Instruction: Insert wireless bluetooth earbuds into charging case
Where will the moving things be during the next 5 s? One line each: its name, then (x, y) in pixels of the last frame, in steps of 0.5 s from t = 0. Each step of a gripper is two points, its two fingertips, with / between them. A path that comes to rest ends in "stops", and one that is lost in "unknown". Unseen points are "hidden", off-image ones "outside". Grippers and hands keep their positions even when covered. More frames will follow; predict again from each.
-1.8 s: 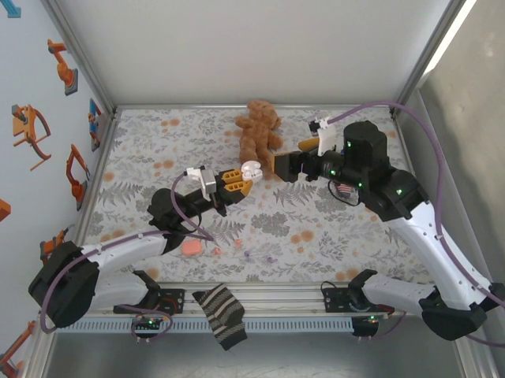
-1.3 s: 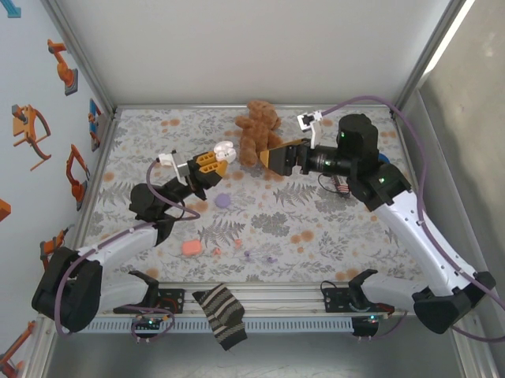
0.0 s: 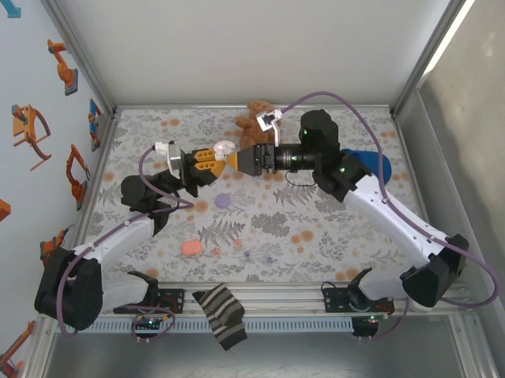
white earbud charging case: (224, 150) (226, 152) (227, 152) (228, 153) (231, 157) (232, 160) (231, 164) (225, 177) (227, 187) stops
robot's left gripper: (224, 157)/(224, 162) (225, 158)/(226, 163) (227, 159)/(228, 164) (228, 159)/(229, 164) (230, 160)/(230, 164) (231, 161)/(232, 165) (230, 164)/(230, 169) (222, 179)/(222, 184) (224, 187)/(224, 192) stops
robot's right gripper: (228, 162)/(236, 159) (223, 162)/(230, 158) (222, 160)/(230, 155) (223, 161)/(230, 155) (224, 161)/(231, 153) (230, 162)/(238, 151) (244, 172)/(257, 153) (248, 186)/(257, 156) (243, 209)/(242, 176) (236, 209)/(233, 180) (231, 201)/(230, 186)

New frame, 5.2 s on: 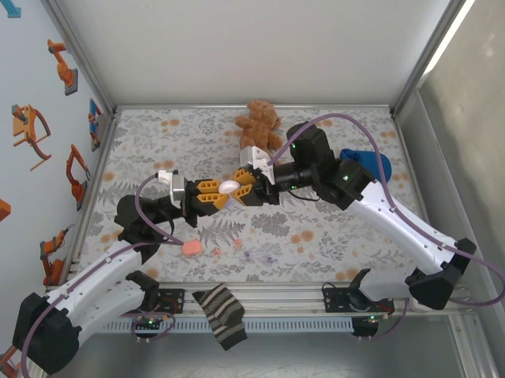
white earbud charging case: (230, 187) (240, 183) (251, 179) (262, 179) (271, 188) (274, 202) (273, 205) (270, 207) stops
robot's left gripper: (226, 188)/(227, 194) (226, 185)/(227, 197) (214, 185)/(222, 207) (187, 182)/(208, 200) (157, 188)/(187, 198) (152, 190)/(183, 198) (153, 191)/(184, 199) (155, 191)/(185, 199) (151, 190)/(182, 198) (138, 193)/(171, 199) (120, 202)/(154, 204)
robot's right gripper: (231, 198)/(231, 188) (231, 195)/(231, 189) (239, 196)/(239, 190) (265, 181)/(267, 179) (269, 192)/(272, 191) (268, 204)/(271, 203) (267, 207)/(269, 207) (266, 208)/(272, 207) (269, 203)/(280, 201) (247, 192)/(260, 184) (217, 206)/(235, 190)

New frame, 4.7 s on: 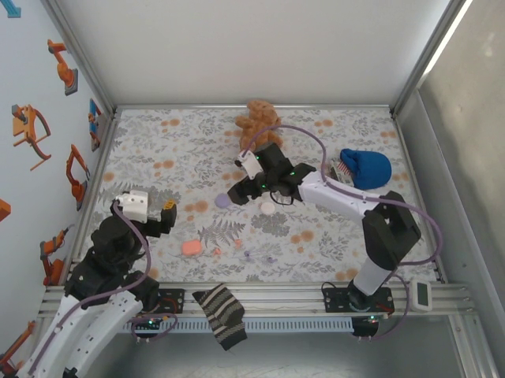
robot's left gripper: (133, 197)/(166, 202) (116, 203)/(151, 205) (116, 204)/(151, 206) (117, 204)/(152, 206) (117, 204)/(152, 206) (120, 204)/(154, 205) (160, 192)/(188, 193) (200, 176)/(213, 175) (220, 180)/(230, 181) (229, 181)/(238, 181) (238, 184)/(246, 184)
robot's right gripper: (229, 194)/(246, 182) (215, 210)/(231, 192) (218, 214)/(229, 196) (219, 212)/(225, 200) (219, 211)/(224, 201) (223, 209)/(228, 199) (233, 193)/(239, 181) (241, 184)/(247, 171) (243, 189)/(248, 176) stops

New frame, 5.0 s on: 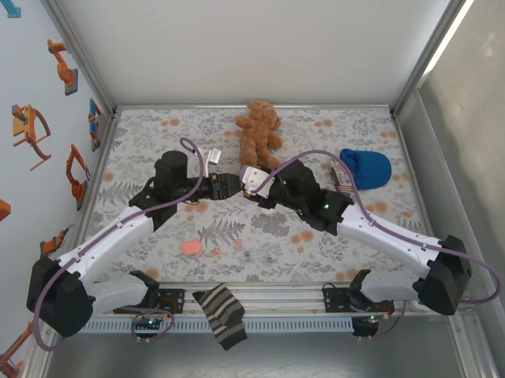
purple earbud charging case: hidden hidden hidden hidden (248, 175) (245, 172) (243, 171) (241, 173) stops
robot's right gripper: (243, 188)/(248, 175) (243, 188)/(248, 175) (243, 188)/(249, 174) (243, 188)/(249, 174) (243, 189)/(251, 171) (254, 196)/(273, 163) (258, 197)/(275, 166) (247, 188)/(263, 158) (242, 179)/(259, 149) (243, 170)/(261, 142) (245, 169)/(264, 141)

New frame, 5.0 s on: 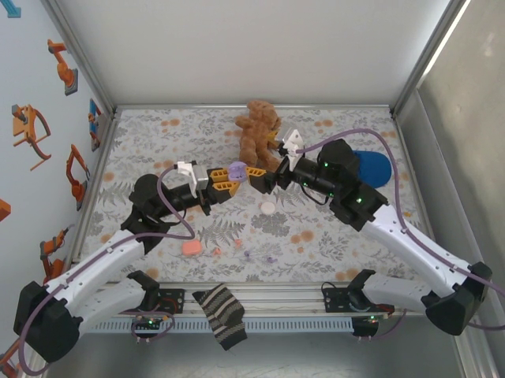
purple earbud charging case: (238, 172) (228, 179) (219, 187) (211, 194) (208, 197) (206, 200) stops
robot's left gripper: (236, 178)/(238, 183) (226, 185)/(229, 190) (216, 191)/(219, 197) (208, 198)/(211, 204) (205, 202)/(207, 208) (202, 205)/(205, 210) stops
robot's right gripper: (245, 169)/(264, 141) (260, 174)/(281, 153) (262, 194)/(279, 184) (254, 216)/(270, 214) (244, 243)/(257, 240) (239, 254)/(251, 251) (240, 256)/(251, 253) (240, 256)/(249, 252) (242, 257)/(250, 254) (245, 257)/(250, 254) (247, 253)/(251, 251)

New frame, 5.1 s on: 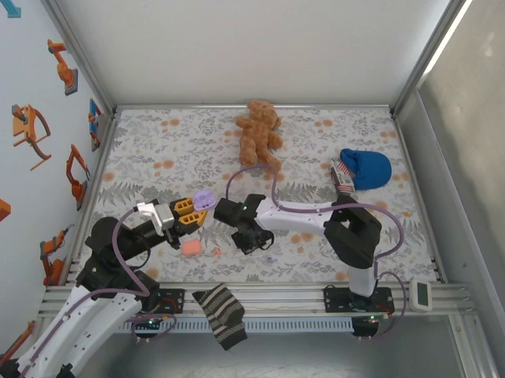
purple earbud charging case: (204, 199) (209, 198) (219, 191) (229, 186) (233, 185) (232, 185) hidden hidden hidden hidden (234, 187)
robot's left gripper: (201, 204)/(203, 210) (207, 203)/(209, 208) (217, 196)/(219, 200) (229, 192)/(231, 196) (234, 192)/(235, 196) stops
robot's right gripper: (249, 250)/(253, 248) (264, 218)/(268, 216) (263, 194)/(267, 191) (256, 184)/(259, 179) (242, 180)/(245, 174) (229, 185)/(231, 179) (226, 187)/(228, 181) (228, 189)/(230, 182) (228, 190)/(230, 183) (227, 191)/(230, 183) (230, 188)/(236, 173)

